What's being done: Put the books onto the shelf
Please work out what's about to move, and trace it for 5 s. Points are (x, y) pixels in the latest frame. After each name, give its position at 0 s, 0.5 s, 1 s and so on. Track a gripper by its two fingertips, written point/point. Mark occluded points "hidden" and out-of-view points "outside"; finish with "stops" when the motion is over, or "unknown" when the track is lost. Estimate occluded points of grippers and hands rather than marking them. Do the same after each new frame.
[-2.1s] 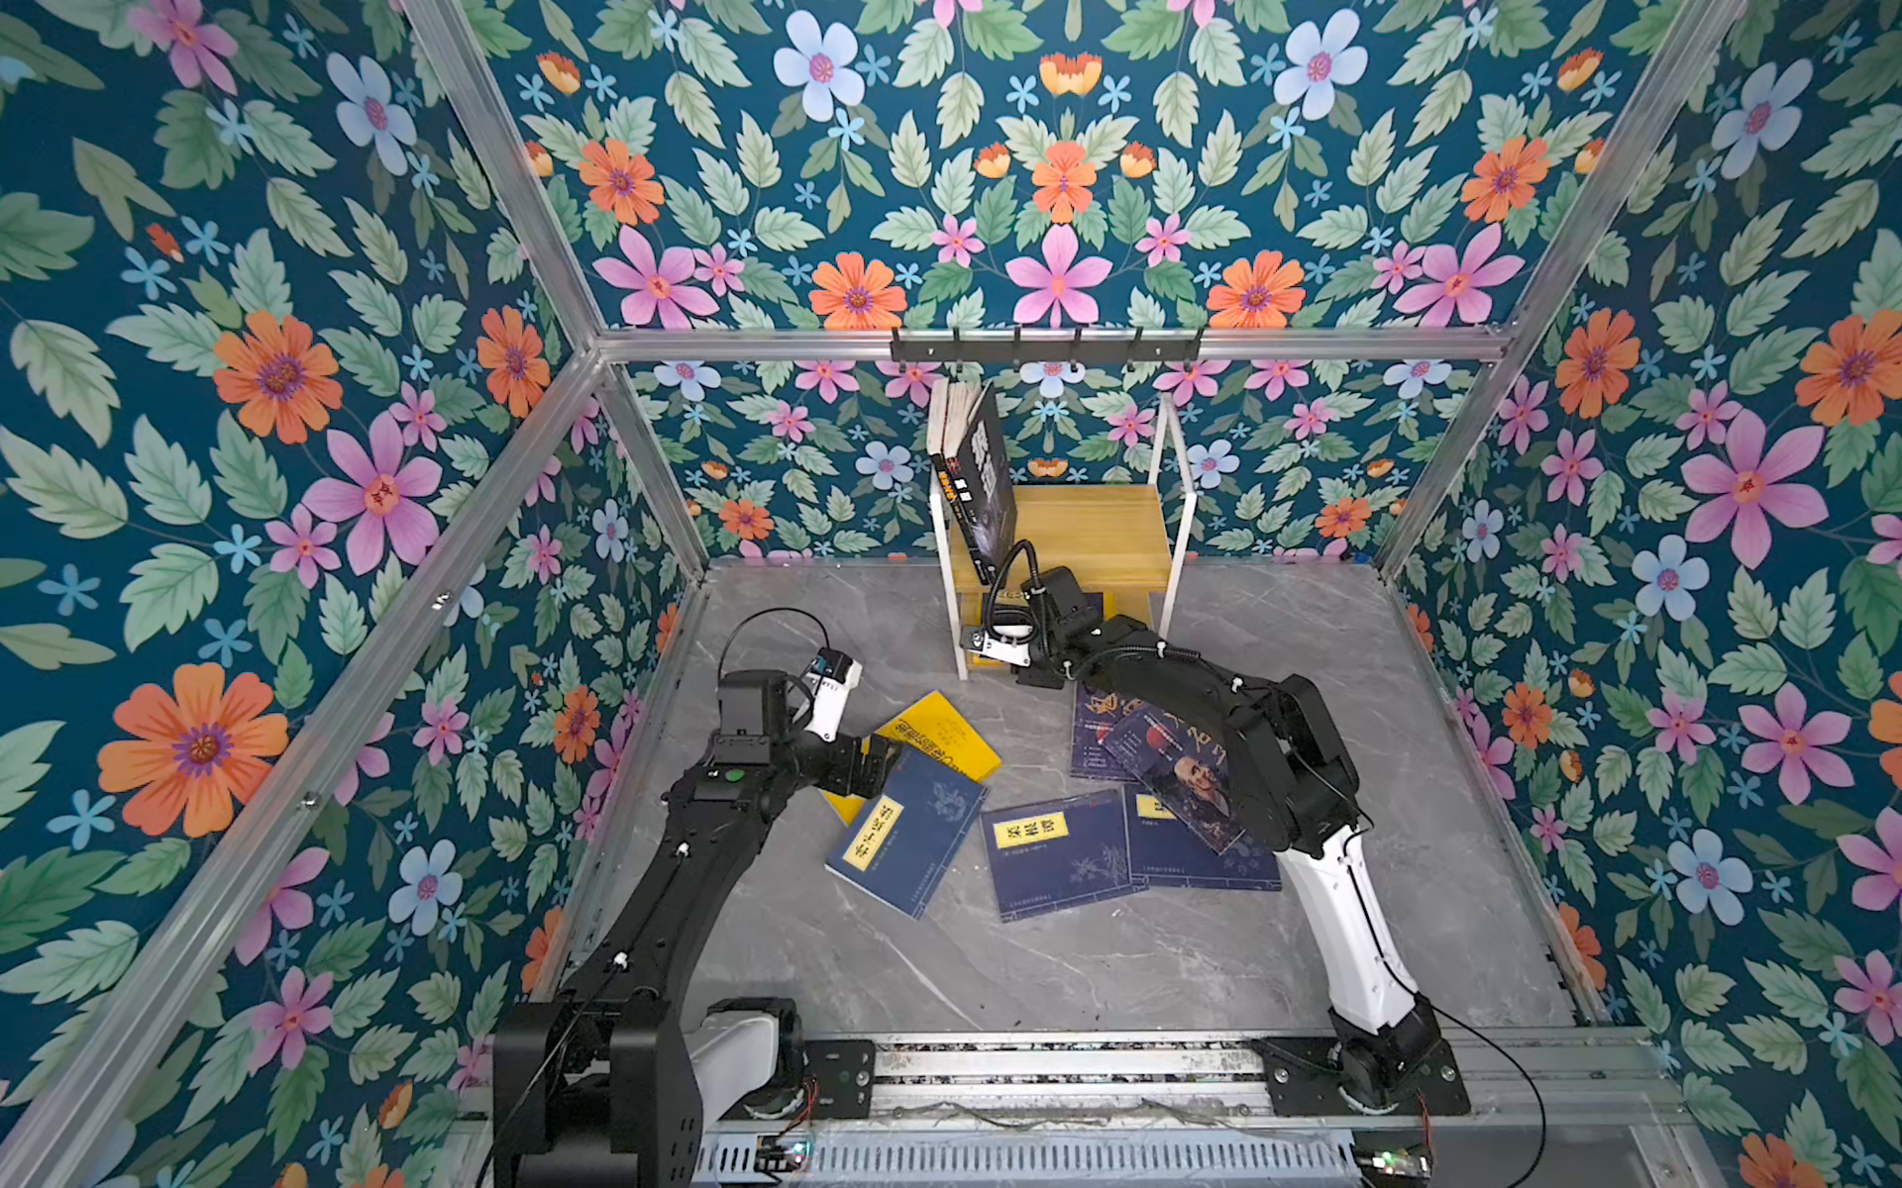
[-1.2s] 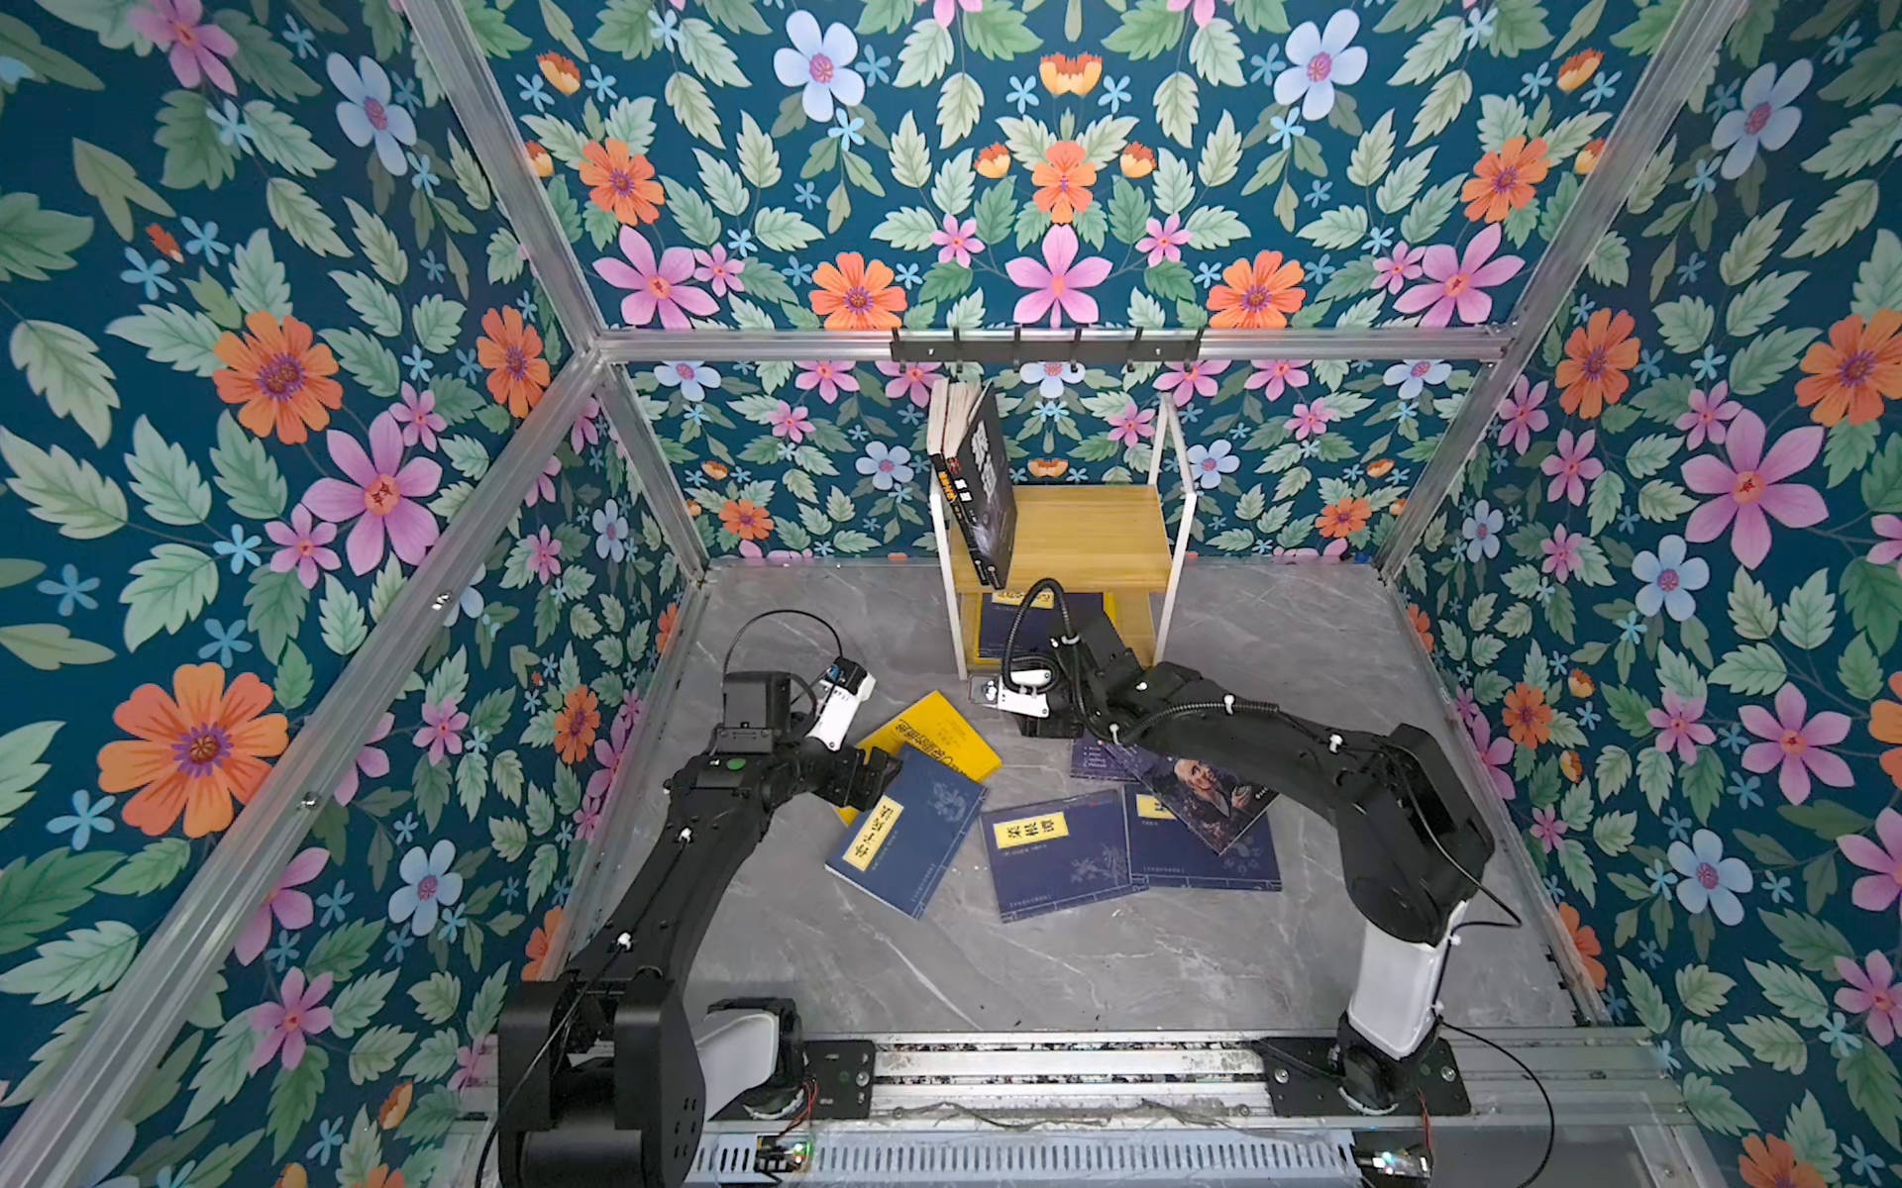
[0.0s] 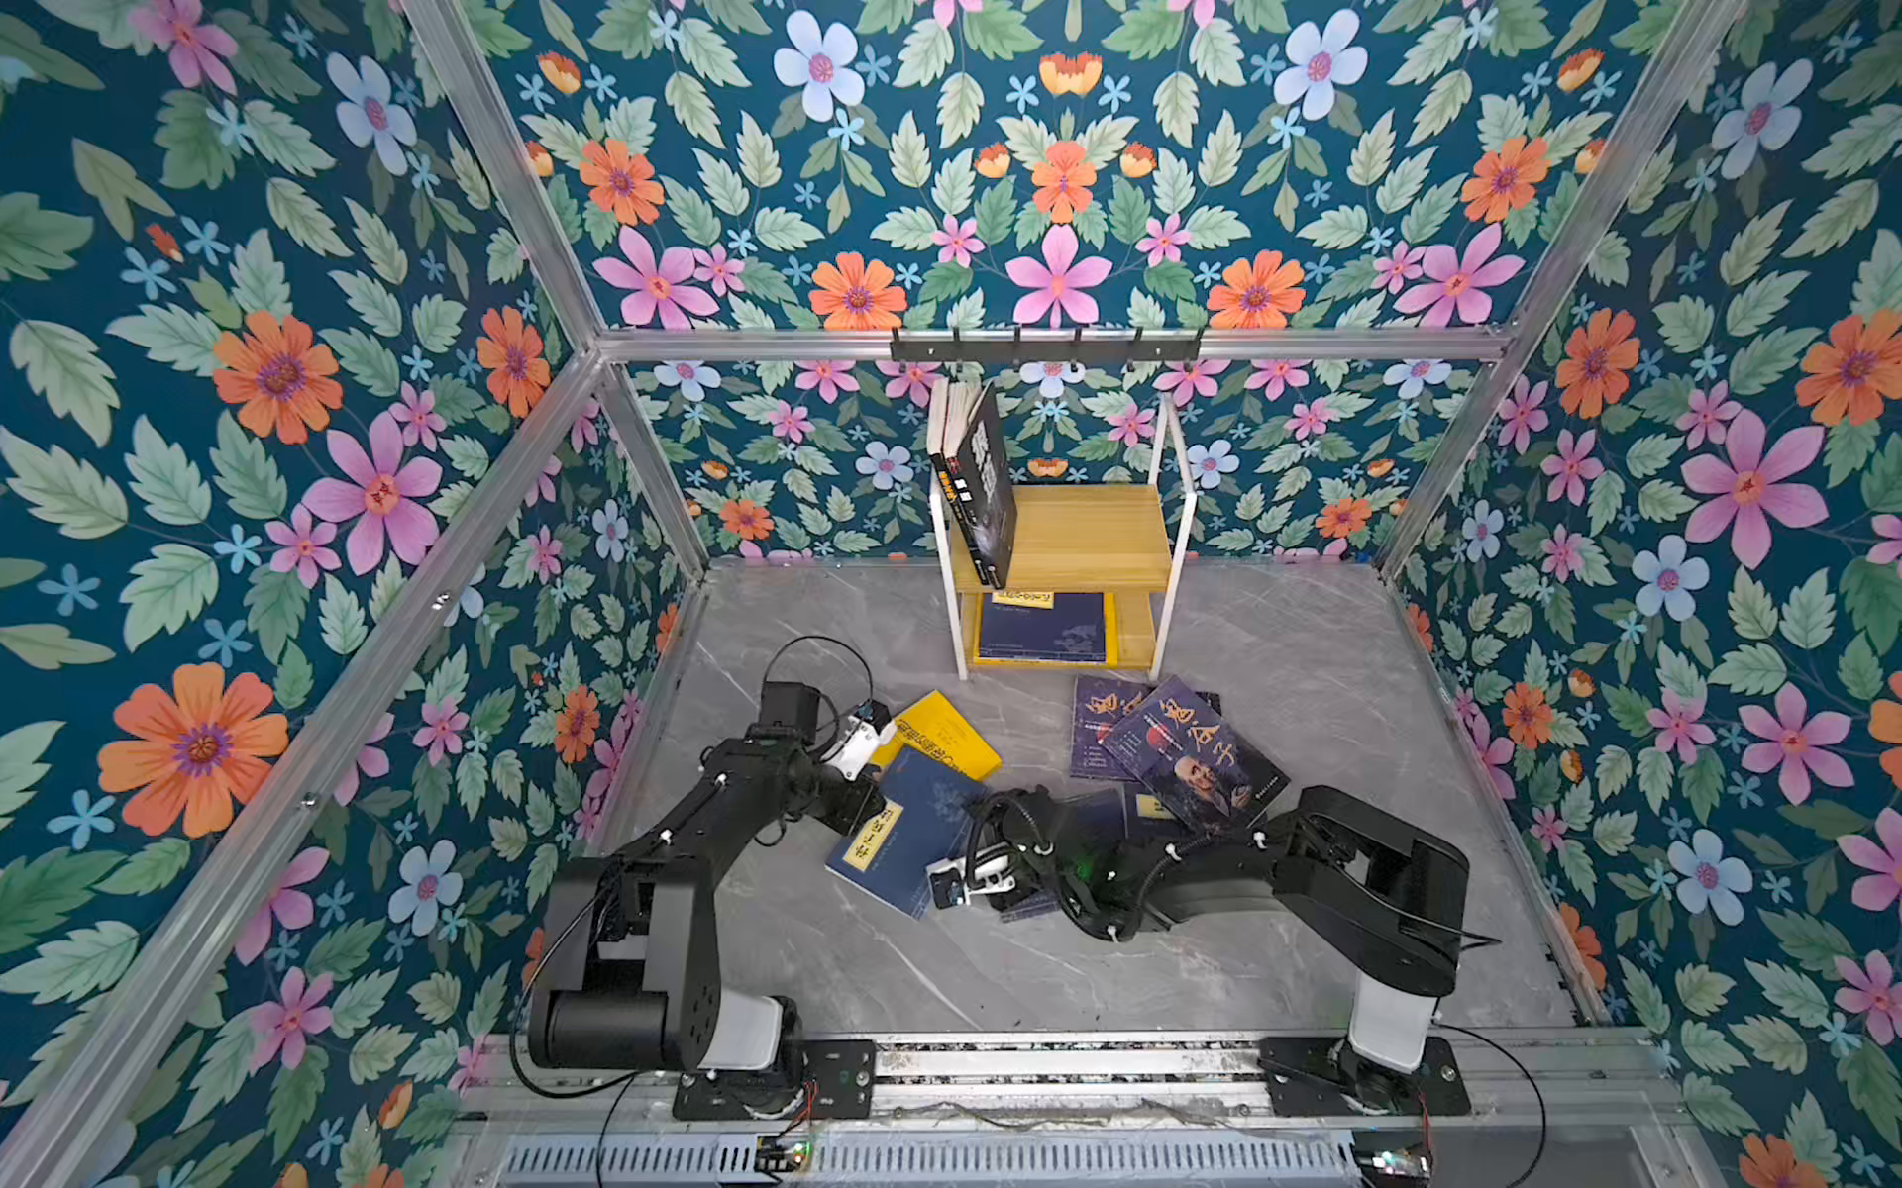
blue book with yellow label: (906, 829) (906, 829) (904, 824) (905, 817) (935, 784) (984, 734) (1028, 680) (1042, 646) (1045, 635) (1048, 623) (1049, 620)
robot's left gripper: (872, 801)/(885, 808) (876, 808)/(879, 810) (875, 806)/(879, 809) (868, 797)/(881, 806) (823, 755)/(853, 768) (796, 731)/(851, 744) (801, 724)/(867, 739) stops
robot's right gripper: (977, 863)/(967, 806) (964, 853)/(954, 800) (957, 835)/(950, 804) (944, 818)/(944, 816) (963, 801)/(962, 797) (1017, 753)/(1016, 749) (1059, 696)/(1059, 692) (1072, 649)/(1072, 645) (1074, 648)/(1074, 644) (1068, 640)/(1069, 637) (1059, 679)/(1062, 643)

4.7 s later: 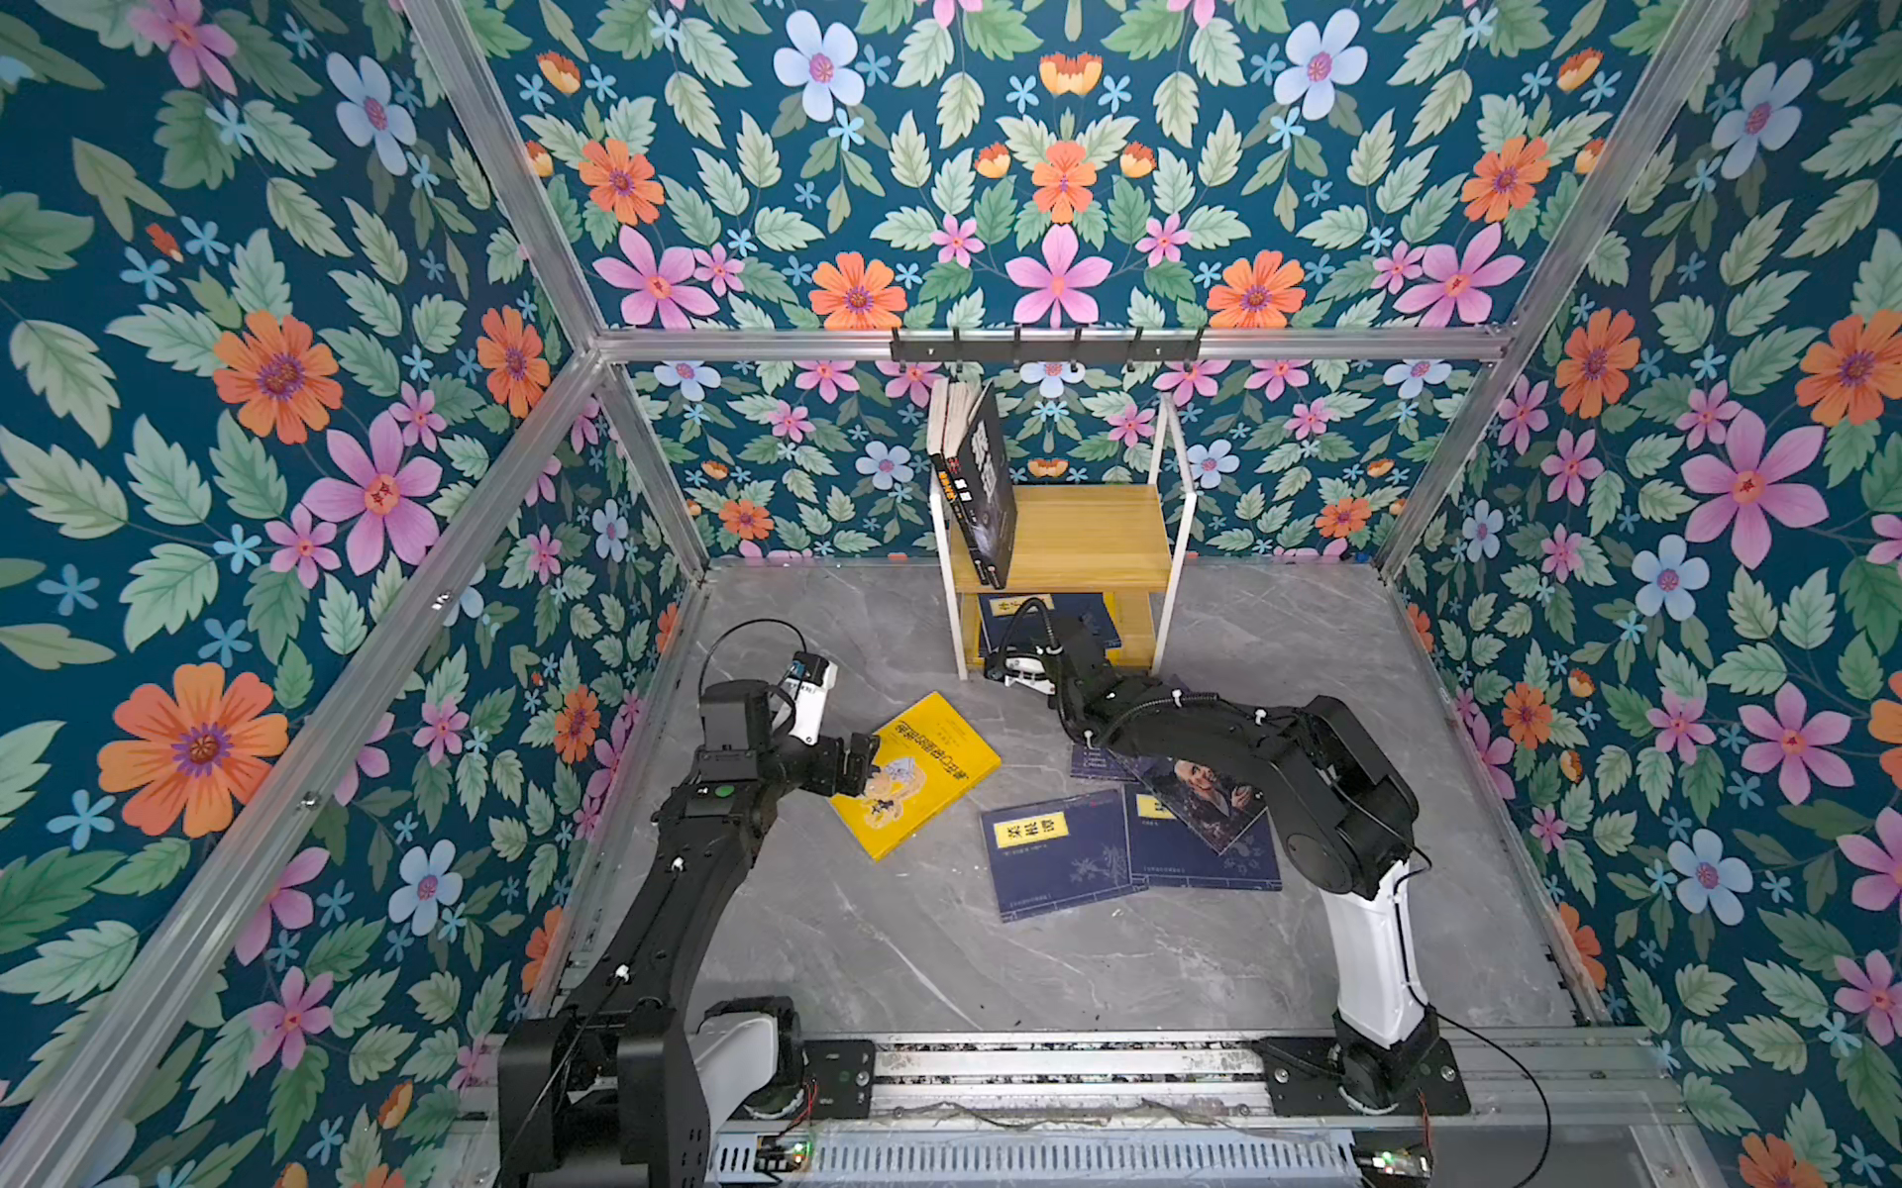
robot's right gripper: (1068, 655)/(1070, 636) (1052, 684)/(1057, 644) (1036, 682)/(1039, 647) (1021, 663)/(1023, 645) (1007, 660)/(1008, 642) (1024, 678)/(1026, 648) (1008, 660)/(1010, 642) stops

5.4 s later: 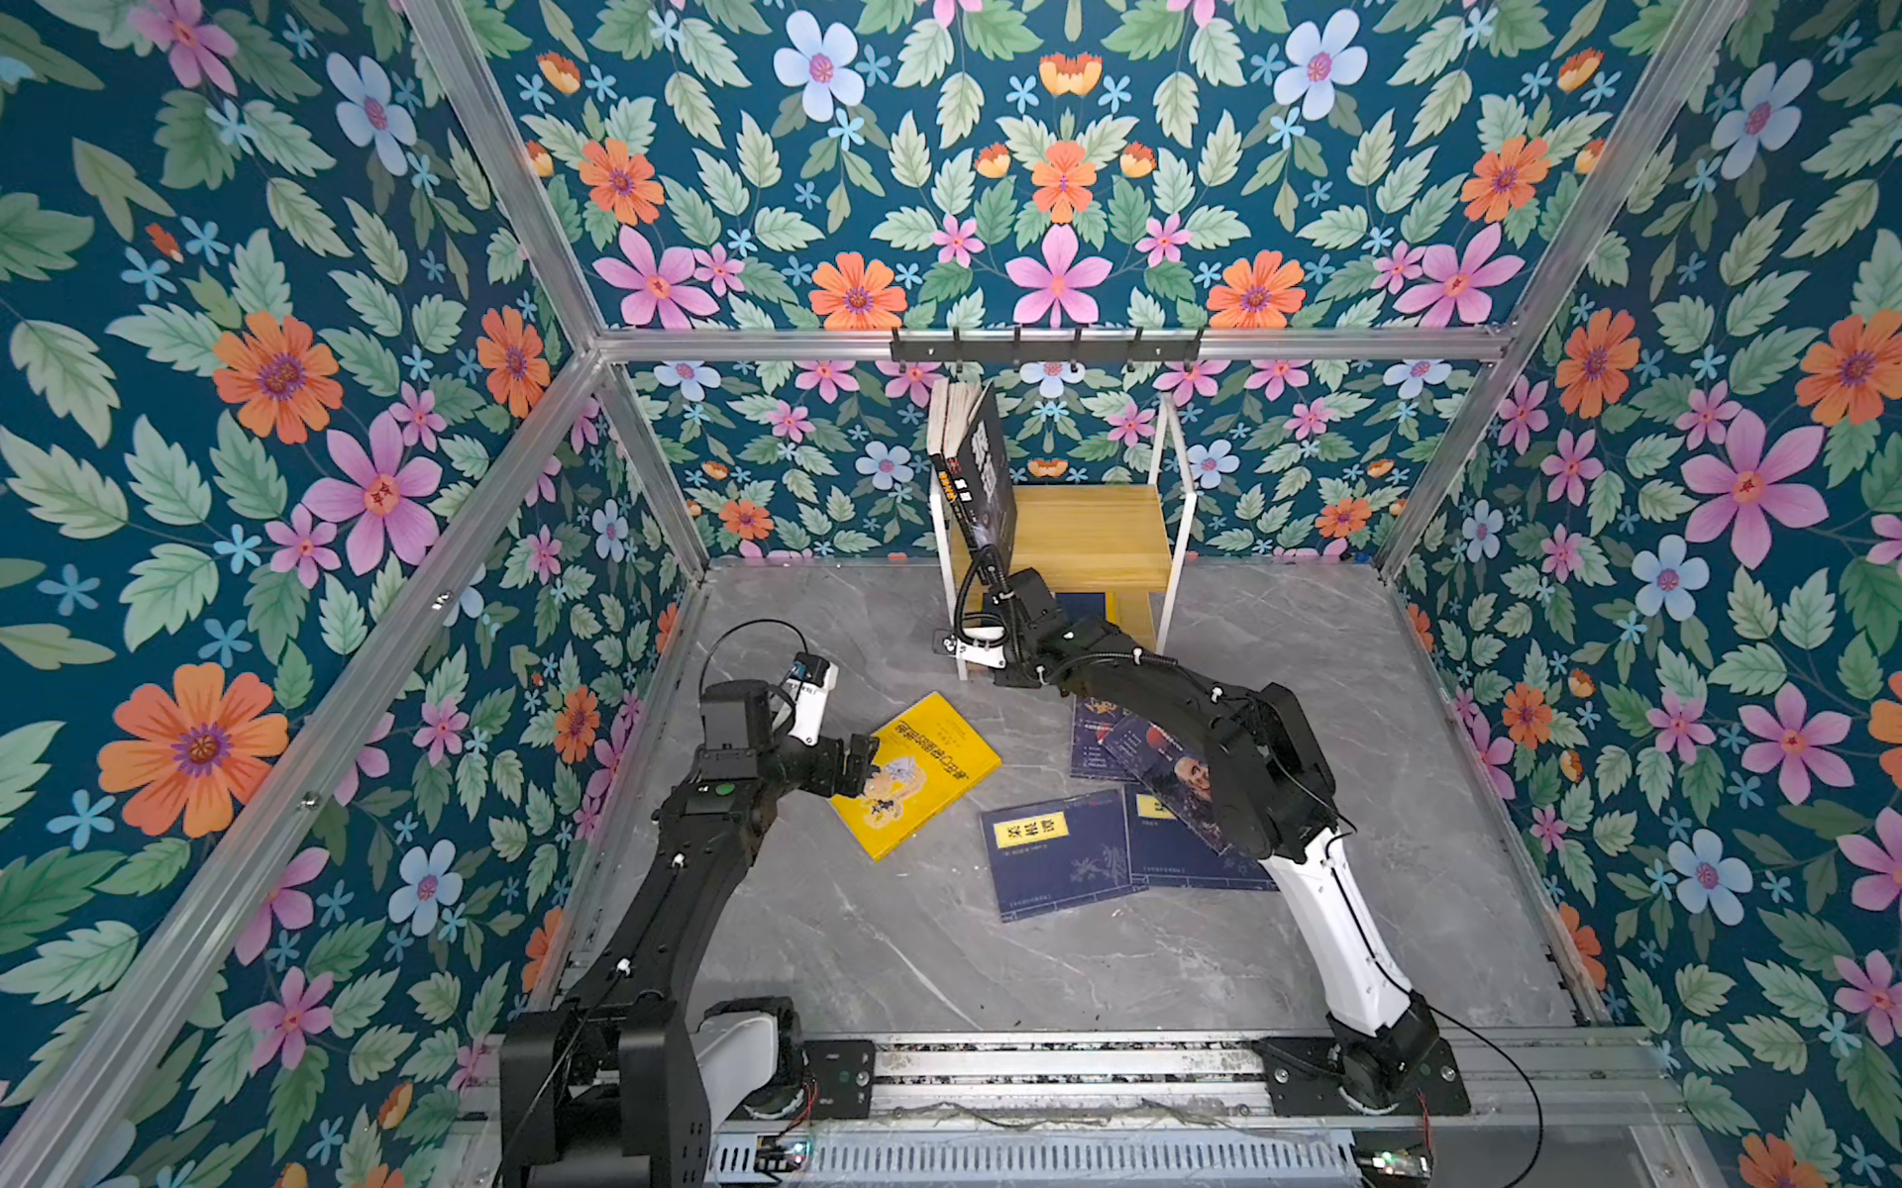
robot's left gripper: (809, 725)/(876, 743) (808, 724)/(875, 743) (804, 725)/(871, 741) (795, 744)/(861, 735) (802, 765)/(862, 738) (826, 831)/(878, 792) (847, 827)/(888, 790) (846, 823)/(882, 791) (849, 823)/(874, 800) (859, 811)/(862, 808) (860, 798)/(861, 798)
robot's right gripper: (1000, 651)/(1001, 634) (1026, 663)/(1028, 639) (1060, 663)/(1066, 629) (1044, 707)/(1080, 653) (1009, 734)/(1055, 703) (961, 748)/(1005, 735) (950, 751)/(994, 740) (947, 757)/(988, 748) (947, 758)/(988, 749) (947, 758)/(988, 749) (969, 768)/(1014, 749)

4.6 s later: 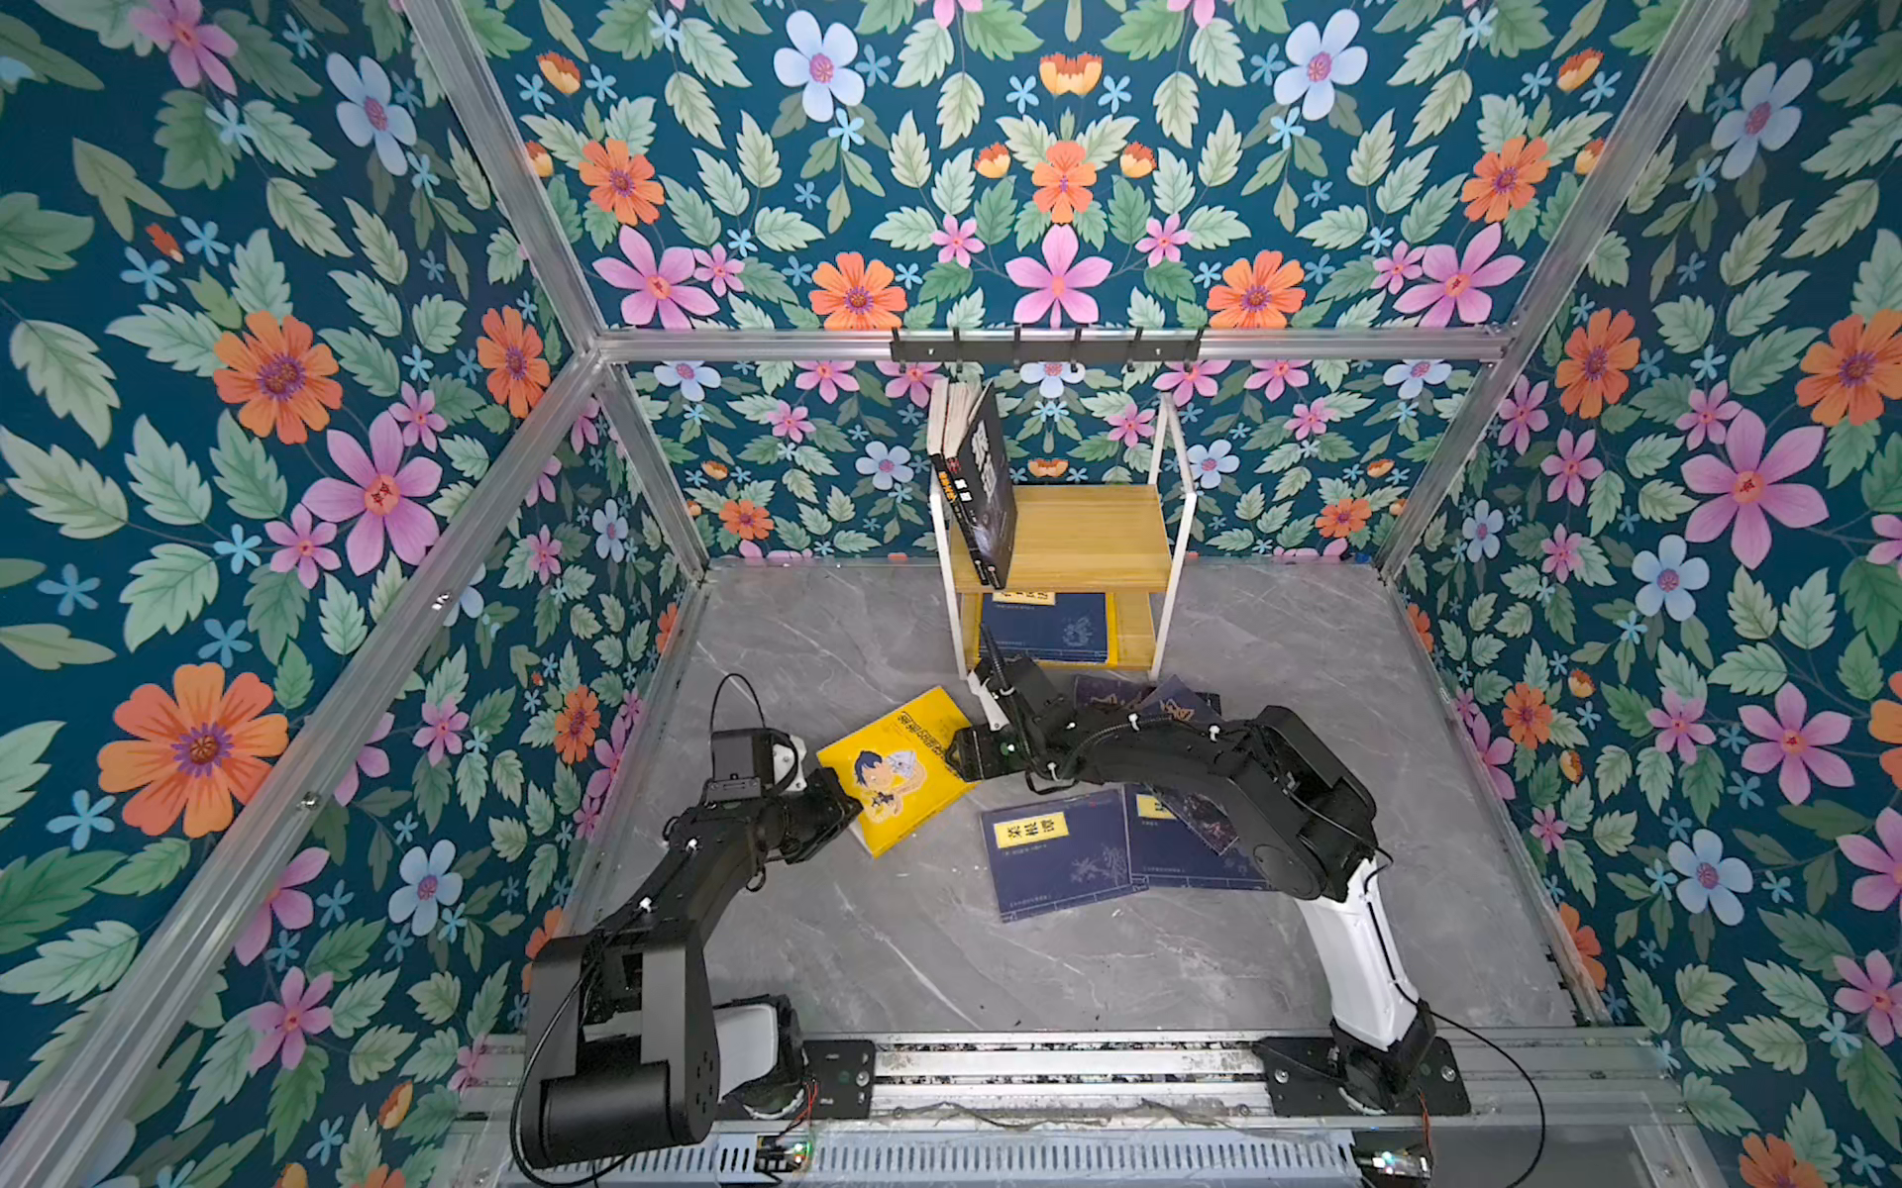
yellow book: (906, 766) (906, 757) (906, 757) (905, 754) (905, 751) (912, 743) (932, 723) (985, 683) (1026, 637) (1072, 591) (1117, 535)
robot's left gripper: (860, 807)/(861, 807) (861, 796)/(861, 796) (862, 795)/(862, 795) (861, 796)/(862, 795) (849, 798)/(866, 784) (795, 740)/(835, 721) (743, 643)/(807, 638) (747, 580)/(819, 589) (761, 601)/(837, 623) (798, 637)/(866, 667) (800, 660)/(861, 687)
robot's right gripper: (949, 758)/(990, 749) (968, 775)/(1012, 748) (928, 839)/(937, 776) (914, 807)/(916, 760) (916, 783)/(916, 777) (930, 776)/(930, 769) (949, 733)/(951, 724) (997, 717)/(1002, 709) (1054, 656)/(1062, 649) (1079, 612)/(1087, 607) (1127, 552)/(1137, 549)

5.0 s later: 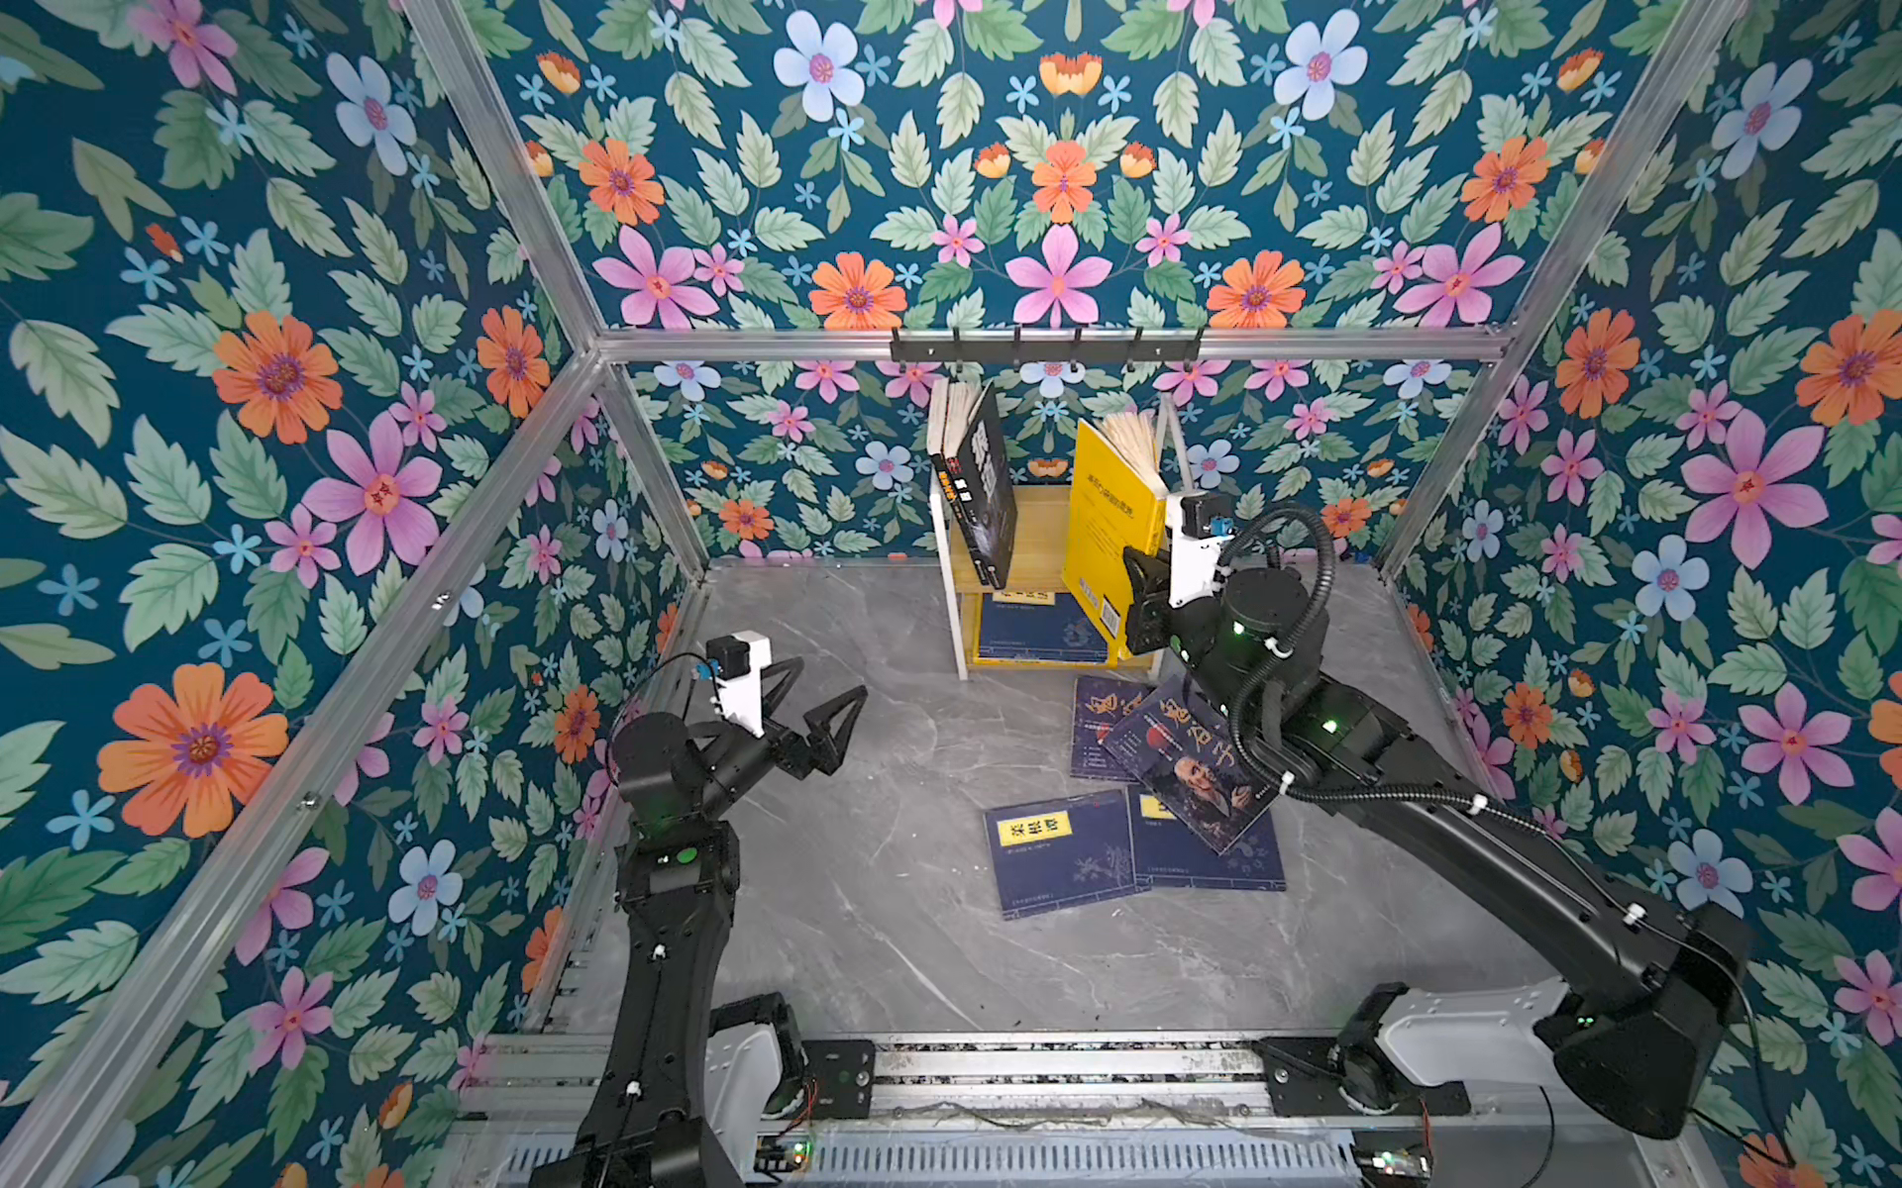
yellow book: (1117, 535) (1088, 507) (1059, 479) (1040, 469) (1025, 471) (1011, 474) stops
robot's right gripper: (1127, 552)/(1137, 549) (1086, 486)/(1095, 485) (1054, 488)/(1063, 487) (1035, 486)/(1043, 486) (1016, 494)/(1028, 492) (1004, 503)/(1017, 500) (990, 510)/(1011, 504) (1014, 515)/(1053, 502) (1026, 489)/(1061, 485) (1001, 498)/(1038, 489) (1024, 525)/(1064, 501)

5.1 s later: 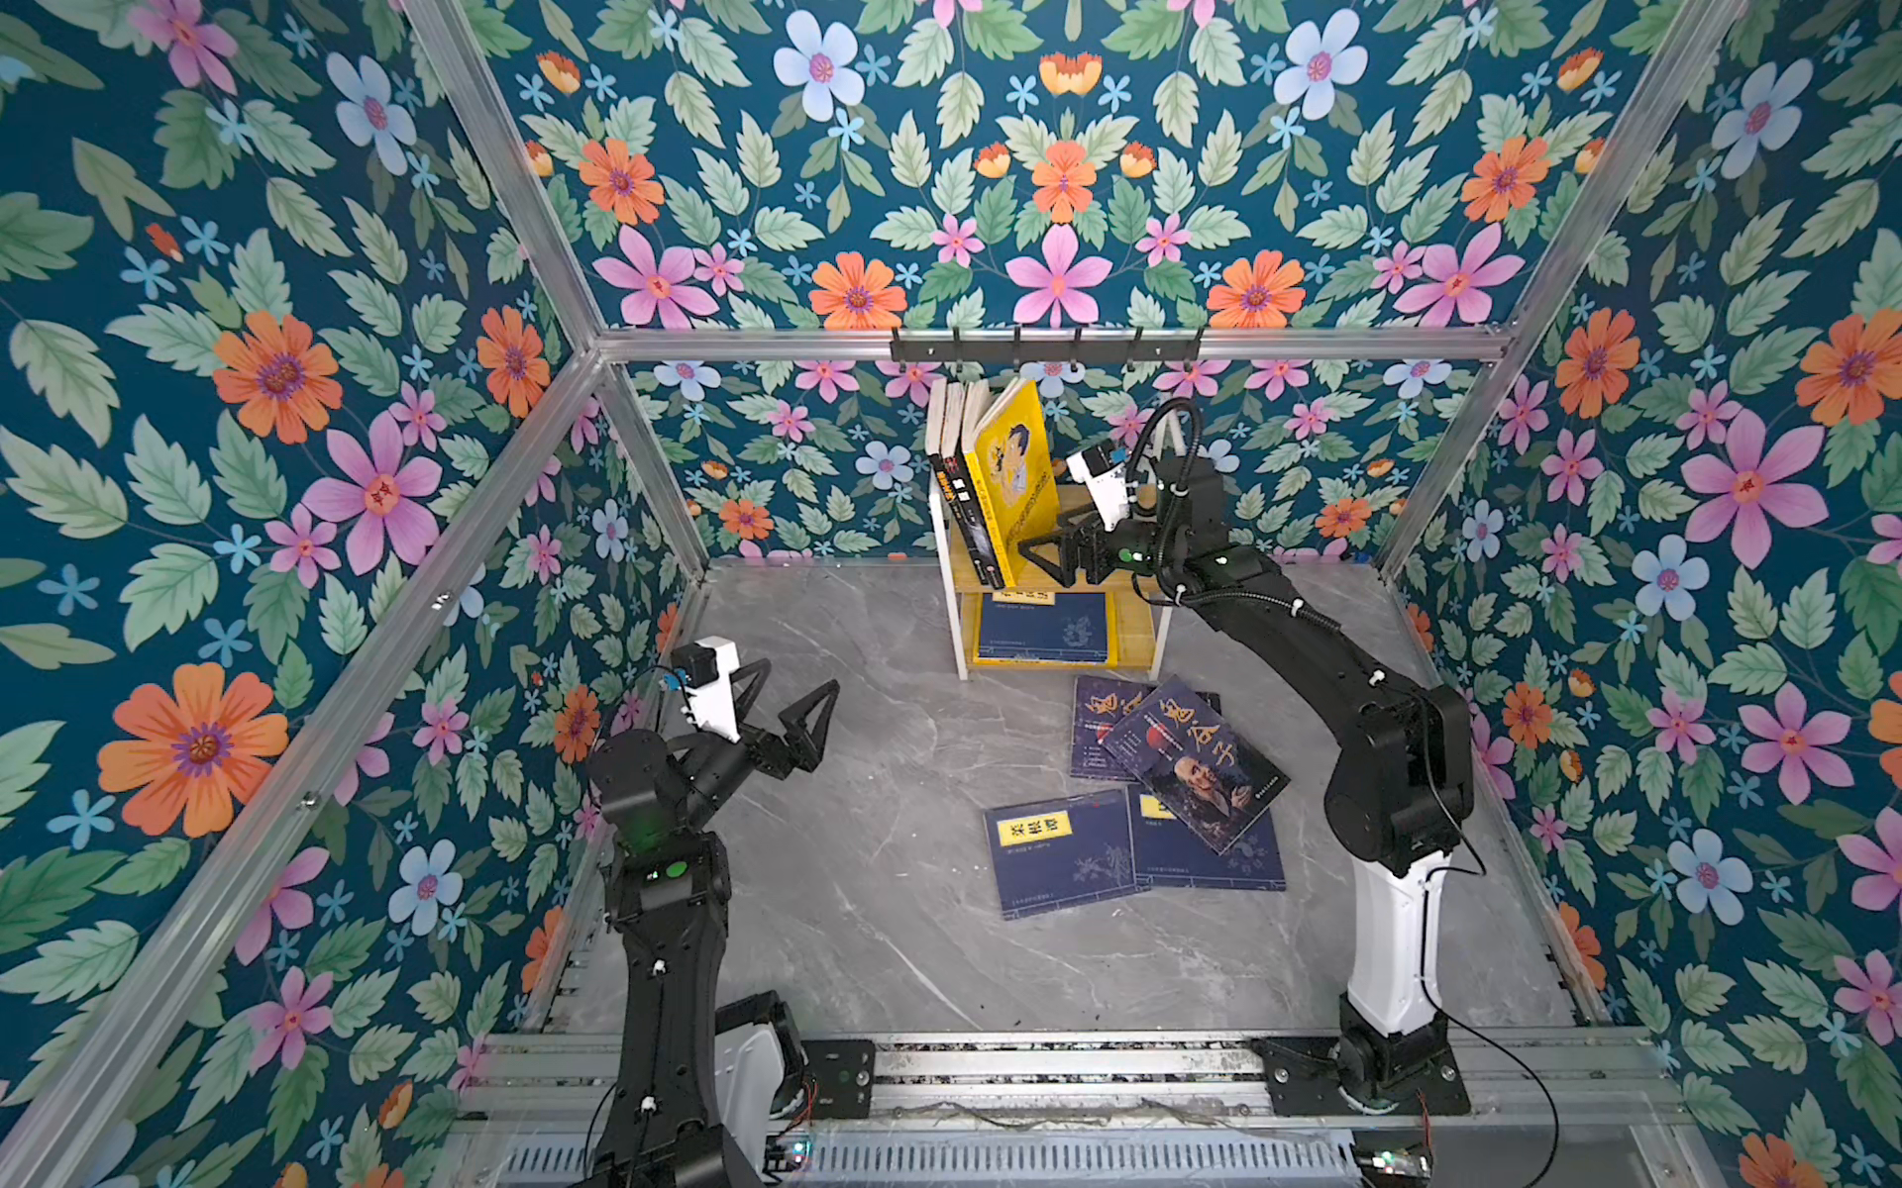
robot's left gripper: (767, 662)/(832, 682) (766, 662)/(831, 682) (764, 662)/(829, 681) (764, 663)/(829, 682) (765, 664)/(830, 683) (765, 665)/(830, 684) (817, 662)/(876, 687) (887, 669)/(940, 705) (959, 673)/(1004, 723) (1050, 695)/(1088, 748) (1067, 719)/(1117, 753)
robot's right gripper: (1021, 544)/(1057, 517) (1009, 582)/(1034, 549) (996, 581)/(1018, 546) (992, 579)/(1014, 549) (993, 576)/(1013, 551) (995, 576)/(1017, 548) (1026, 606)/(1053, 574) (1084, 643)/(1122, 623) (1162, 701)/(1207, 702) (1241, 731)/(1280, 757) (1259, 762)/(1293, 797)

